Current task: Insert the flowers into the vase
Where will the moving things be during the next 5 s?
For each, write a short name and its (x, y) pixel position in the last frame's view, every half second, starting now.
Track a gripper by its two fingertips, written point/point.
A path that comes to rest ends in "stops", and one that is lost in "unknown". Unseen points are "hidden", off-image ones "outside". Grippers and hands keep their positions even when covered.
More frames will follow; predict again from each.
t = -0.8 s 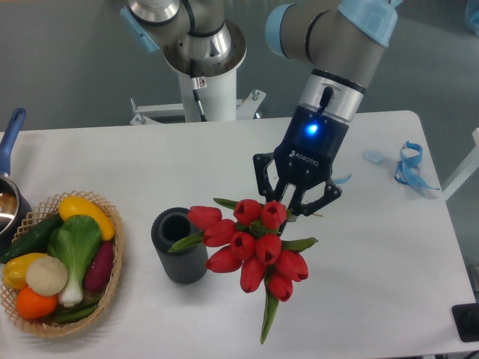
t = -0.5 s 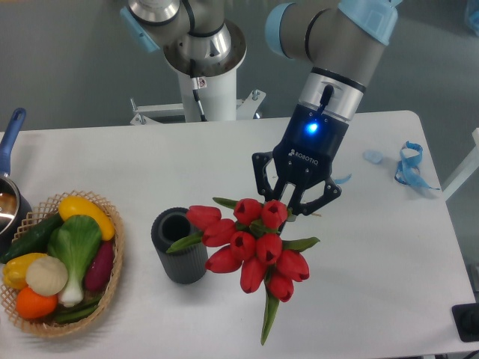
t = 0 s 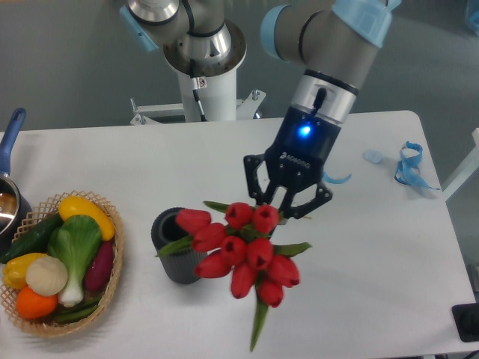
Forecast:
red tulip bouquet: (244, 251) (171, 216) (126, 174) (123, 151) (131, 168) (140, 197) (146, 212) (155, 219) (167, 225) (174, 228) (172, 226)
gripper: (271, 233)/(267, 231) (191, 234)/(187, 231) (144, 191)/(142, 188) (138, 173)/(136, 169) (148, 192)/(145, 189) (154, 211)/(152, 207) (160, 225)/(158, 221) (160, 227)/(157, 223) (188, 242)/(162, 205) (211, 236)/(181, 201) (229, 220)/(196, 190)

